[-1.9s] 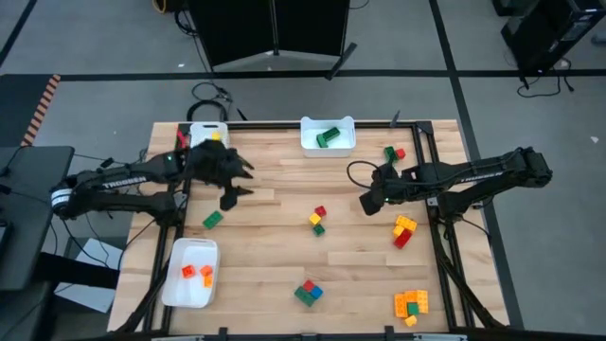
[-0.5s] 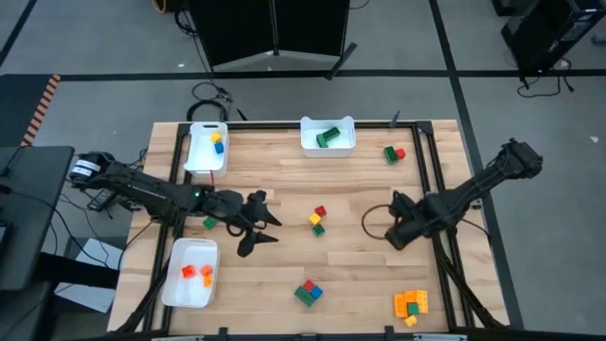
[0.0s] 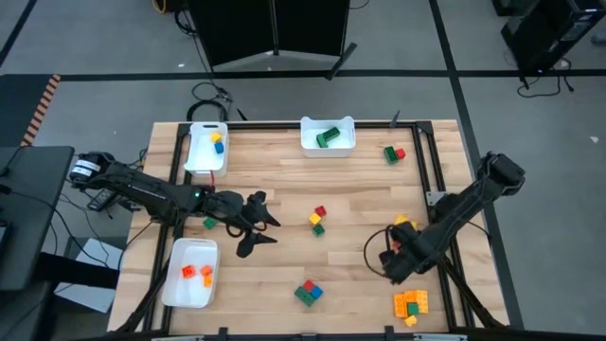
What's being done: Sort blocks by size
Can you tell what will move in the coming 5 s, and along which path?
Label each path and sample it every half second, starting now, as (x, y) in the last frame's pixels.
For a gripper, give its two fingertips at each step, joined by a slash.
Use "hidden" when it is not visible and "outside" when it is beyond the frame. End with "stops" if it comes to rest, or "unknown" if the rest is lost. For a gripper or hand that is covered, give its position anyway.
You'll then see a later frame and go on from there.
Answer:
long yellow block: (401, 305) hidden hidden hidden hidden hidden hidden (401, 289) hidden hidden (330, 132)
small yellow block: (410, 320) (410, 325) (409, 330) stops
robot's left gripper: (280, 226)/(277, 241) (278, 234)/(273, 249) (278, 234)/(273, 249) (278, 234)/(273, 249) (279, 234)/(273, 249) (279, 233)/(273, 248) (279, 233)/(273, 248) (280, 231)/(276, 246) (286, 221)/(283, 236) (285, 203)/(285, 217) (266, 189)/(266, 203)
robot's right gripper: (399, 261)/(422, 253) (382, 299)/(405, 296) (380, 308)/(402, 302) (387, 318)/(407, 309) (390, 316)/(405, 309) (393, 312)/(401, 309) (388, 302)/(397, 299) (384, 263)/(392, 259) (377, 212)/(384, 207) (357, 169)/(363, 164) (325, 133)/(331, 128)

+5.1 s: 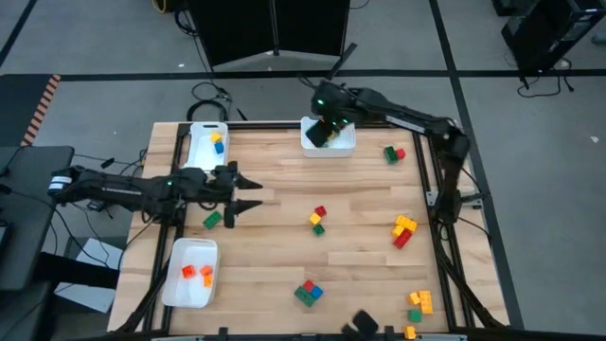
robot's left gripper: (263, 188)/(263, 202) (256, 184)/(256, 199) (252, 184)/(252, 199) (253, 187)/(252, 201) (253, 187)/(252, 202) (253, 185)/(252, 200) (252, 182)/(253, 196) (252, 176)/(253, 191) (248, 167)/(252, 180) (248, 169)/(252, 182) (240, 168)/(246, 185)
robot's right gripper: (320, 129)/(326, 123) (312, 136)/(318, 132) (314, 136)/(320, 131) (312, 137)/(322, 131) (312, 138)/(324, 130) (315, 119)/(329, 110) (330, 136)/(342, 125) (355, 168)/(366, 156) (359, 197)/(369, 187) (357, 198)/(367, 187) (352, 196)/(362, 186)

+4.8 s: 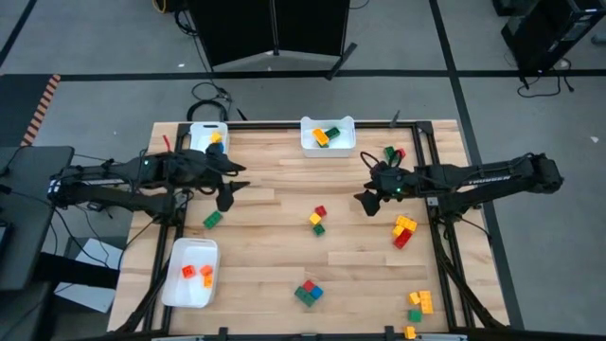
robot's left gripper: (246, 169)/(250, 182) (240, 167)/(248, 185) (248, 166)/(255, 186) (271, 172)/(277, 193) (277, 190)/(278, 210) (290, 191)/(291, 212) (307, 193)/(314, 210) (313, 203)/(325, 216) (310, 209)/(324, 220) stops
robot's right gripper: (354, 197)/(364, 187) (351, 195)/(360, 185) (350, 194)/(359, 184) (350, 195)/(359, 185) (349, 197)/(358, 186) (349, 201)/(357, 190) (350, 205)/(357, 193) (350, 205)/(357, 193) (351, 206)/(357, 193) (360, 206)/(366, 193) (364, 205)/(370, 192)

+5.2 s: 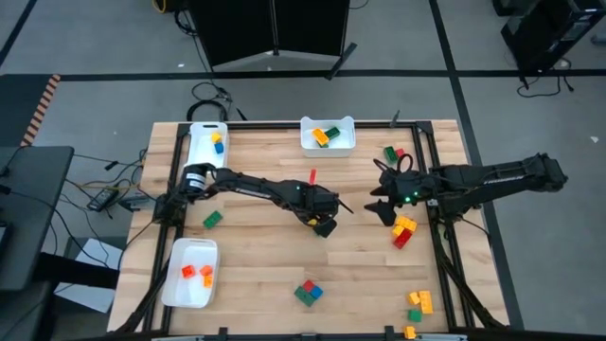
small yellow block: (312, 221) hidden hidden hidden hidden hidden hidden (212, 155) (213, 158) stops
small green block: (318, 230) (292, 274) (282, 292) stops
robot's left gripper: (308, 211)/(321, 222) (309, 214)/(320, 223) (310, 218)/(315, 223) (298, 200)/(303, 206) (246, 156)/(252, 162) (211, 156)/(217, 159) (210, 154)/(217, 157) (210, 158)/(217, 161) (209, 155)/(219, 159) (208, 156)/(217, 161) (208, 139)/(218, 143)
robot's right gripper: (365, 208)/(370, 195) (365, 209)/(370, 196) (365, 209)/(370, 196) (364, 207)/(370, 194) (361, 202)/(368, 190) (357, 193)/(365, 182) (354, 186)/(362, 177) (349, 187)/(358, 177) stops

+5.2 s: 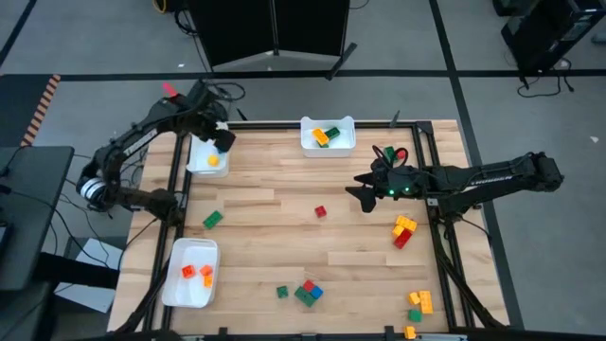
robot's left gripper: (220, 138)/(229, 143) (237, 152)/(244, 159) (255, 165)/(261, 174) (269, 177)/(271, 190) (279, 192)/(279, 206) (286, 199)/(286, 212) (284, 200)/(284, 214) (260, 196)/(257, 210) (249, 196)/(246, 211) stops
robot's right gripper: (345, 189)/(354, 179) (346, 190)/(354, 178) (346, 190)/(354, 178) (347, 200)/(351, 183) (353, 205)/(356, 191) (347, 207)/(350, 193) (374, 218)/(386, 210) (388, 231)/(400, 231) (396, 232)/(407, 235) (390, 231)/(401, 235) (393, 228)/(401, 230)

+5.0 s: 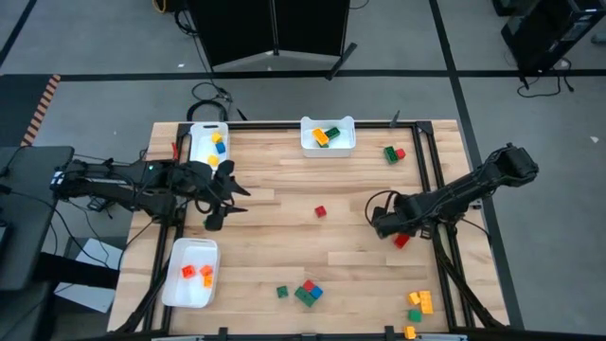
small yellow block: hidden hidden (332, 198) (323, 191) (315, 187) (312, 189) (310, 188) (310, 186) stops
robot's left gripper: (250, 196)/(247, 210) (251, 195)/(248, 209) (262, 186)/(261, 201) (287, 191)/(286, 206) (307, 183)/(308, 199) (310, 182)/(312, 197) (311, 179)/(312, 194) (310, 178)/(312, 192) (310, 180)/(312, 190) stops
robot's right gripper: (393, 228)/(401, 230) (389, 229)/(395, 231) (351, 211)/(357, 211) (318, 184)/(321, 183) (312, 192)/(314, 189) (311, 192)/(312, 190) (311, 189)/(312, 186) (310, 188)/(312, 185) (310, 186)/(312, 184) stops

